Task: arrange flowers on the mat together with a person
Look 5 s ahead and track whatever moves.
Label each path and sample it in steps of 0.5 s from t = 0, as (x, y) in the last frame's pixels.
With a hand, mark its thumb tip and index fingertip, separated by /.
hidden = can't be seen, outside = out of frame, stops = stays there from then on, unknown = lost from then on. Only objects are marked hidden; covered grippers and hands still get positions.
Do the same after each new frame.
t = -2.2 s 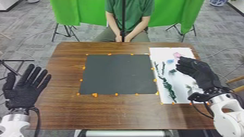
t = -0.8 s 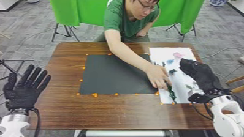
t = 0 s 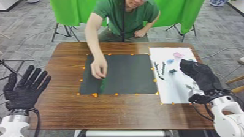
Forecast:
thin branched stem with green tufts: (199, 91) (199, 91) (199, 91) (199, 91) (199, 91) (199, 91) (199, 91) (199, 91) (199, 91) (200, 91) (195, 88)
left black-gloved robot hand: (13, 75)/(32, 66) (13, 75)/(32, 66) (12, 75)/(32, 67) (12, 75)/(32, 67) (12, 75)/(31, 67) (12, 76)/(31, 67) (13, 76)/(32, 68) (14, 76)/(33, 68) (15, 77)/(34, 69) (19, 78)/(37, 70) (20, 78)/(37, 70)
right black-gloved robot hand: (180, 68)/(180, 62) (180, 70)/(179, 63) (179, 69)/(179, 62) (178, 69)/(179, 62) (184, 72)/(186, 62) (192, 76)/(194, 62) (194, 80)/(201, 71) (196, 83)/(201, 79) (199, 87)/(203, 83) (197, 91)/(199, 85) (193, 85)/(195, 81)
human hand on the left: (105, 75)/(103, 78) (100, 77)/(97, 80) (105, 54)/(103, 57) (111, 31)/(108, 35) (113, 26)/(112, 30) (115, 26)/(116, 30) stops

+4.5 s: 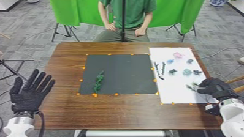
thin branched stem with green tufts: (200, 91) (195, 88) (188, 83) (161, 75) (132, 80) (118, 85) (111, 87) stops
left black-gloved robot hand: (19, 78)/(37, 70) (20, 78)/(37, 70) (21, 79)/(38, 71) (22, 79)/(40, 72) (25, 78)/(42, 71) (28, 75)/(45, 69) (30, 74)/(47, 68) (28, 76)/(45, 70) (27, 78)/(44, 71) stops
right black-gloved robot hand: (197, 91)/(199, 85) (193, 85)/(195, 81) (186, 78)/(188, 75) (160, 72)/(161, 69) (132, 76)/(134, 73) (117, 81)/(118, 78) (111, 83)/(111, 79) (119, 79)/(116, 74) (119, 82)/(116, 79) (113, 90)/(114, 92) (115, 91)/(117, 90)

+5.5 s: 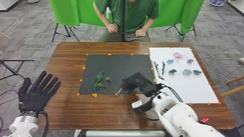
dark green forked stem: (160, 70) (160, 70) (160, 70) (160, 69) (154, 72) (143, 78) (136, 82) stops
left black-gloved robot hand: (27, 78)/(44, 72) (23, 78)/(41, 71) (22, 78)/(39, 71) stops
right black-gloved robot hand: (122, 87)/(123, 80) (160, 61)/(160, 53) (171, 64)/(172, 57) (181, 67)/(183, 60) (183, 69)/(185, 62) (180, 71)/(182, 64) (181, 70)/(182, 63) (187, 70)/(187, 61) (180, 72)/(180, 59) (171, 72)/(169, 60) (167, 73)/(164, 65)
human hand on the left: (117, 27)/(117, 32) (83, 34)/(78, 38) (115, 48)/(111, 51) (146, 62)/(144, 65) (153, 71)/(151, 74) (143, 75)/(141, 80) (123, 58)/(121, 64) (108, 27)/(106, 32) (115, 26)/(115, 29) stops

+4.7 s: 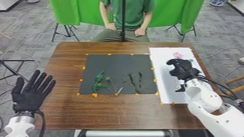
dark teal flower: (173, 72) hidden hidden hidden hidden hidden hidden (89, 82) stops
left black-gloved robot hand: (20, 78)/(38, 70) (20, 78)/(38, 71) (21, 79)/(38, 72) (26, 77)/(43, 70) (31, 74)/(47, 68) (28, 75)/(45, 68) (24, 76)/(41, 69) (20, 78)/(37, 70) (17, 79)/(35, 71) stops
right black-gloved robot hand: (170, 73)/(167, 63) (165, 73)/(162, 67) (145, 69)/(141, 64) (100, 69)/(95, 66) (90, 74)/(82, 69) (103, 69)/(97, 62) (121, 63)/(116, 52) (139, 56)/(136, 41) (180, 64)/(179, 52) (194, 71)/(195, 60) (198, 72)/(199, 60)
human hand on the left: (115, 26)/(116, 30) (115, 26)/(116, 30) (115, 26)/(116, 30) (115, 26)/(116, 30) (115, 26)/(116, 30) (115, 26)/(116, 30) (115, 26)/(116, 30) (115, 26)/(116, 30) (112, 26)/(112, 30) (106, 32)/(105, 36) (155, 58)/(158, 56)

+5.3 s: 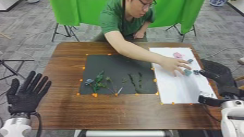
pale mint round flower: (187, 72) (178, 72) (95, 62) (97, 66) (98, 69) stops
violet-blue flower with dark leaves: (197, 72) (197, 72) hidden hidden hidden (197, 72) hidden (196, 73) (194, 75) (175, 74) (128, 70)
left black-gloved robot hand: (15, 79)/(33, 72) (16, 75)/(34, 68) (17, 76)/(35, 69) (17, 78)/(35, 70) (18, 78)/(36, 71) (19, 79)/(36, 71) (19, 79)/(37, 72) (19, 80)/(37, 72) (20, 80)/(37, 72) (20, 80)/(37, 73) (23, 80)/(40, 73)
right black-gloved robot hand: (200, 72)/(201, 60) (199, 67)/(199, 56) (188, 72)/(189, 63) (184, 74)/(185, 65) (182, 75)/(183, 65) (187, 69)/(187, 59) (192, 71)/(191, 61) (196, 75)/(194, 67) (194, 77)/(190, 74) (175, 75)/(172, 72) (131, 70)/(127, 65)
human hand on the left: (184, 73)/(191, 68) (178, 73)/(181, 70) (96, 58)/(93, 62) (97, 52)/(92, 56) (101, 42)/(97, 46) (116, 25)/(116, 29) (115, 26)/(115, 30) stops

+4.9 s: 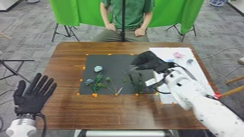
violet-blue flower with dark leaves: (133, 69) (110, 76) (105, 79) (105, 81) stops
light blue flower: (170, 61) (170, 61) (170, 61) (170, 61) (170, 61) (170, 61) (170, 61) (169, 61) (128, 76) (119, 82) (119, 84)
right black-gloved robot hand: (136, 68)/(132, 64) (111, 74)/(107, 71) (110, 71)/(106, 67) (115, 65)/(111, 60) (138, 61)/(135, 54) (173, 63)/(171, 55) (184, 70)/(183, 61) (180, 72)/(178, 64) (172, 71)/(170, 63) (172, 70)/(170, 61) (173, 68)/(171, 61)
human hand on the left: (115, 27)/(115, 30) (115, 27)/(115, 30) (115, 27)/(115, 30) (115, 27)/(115, 30) (115, 26)/(115, 30) (124, 33)/(124, 37) (147, 52)/(146, 57) (169, 59)/(170, 63) (130, 75)/(128, 77) (118, 72)/(114, 72) (114, 66)/(108, 64)

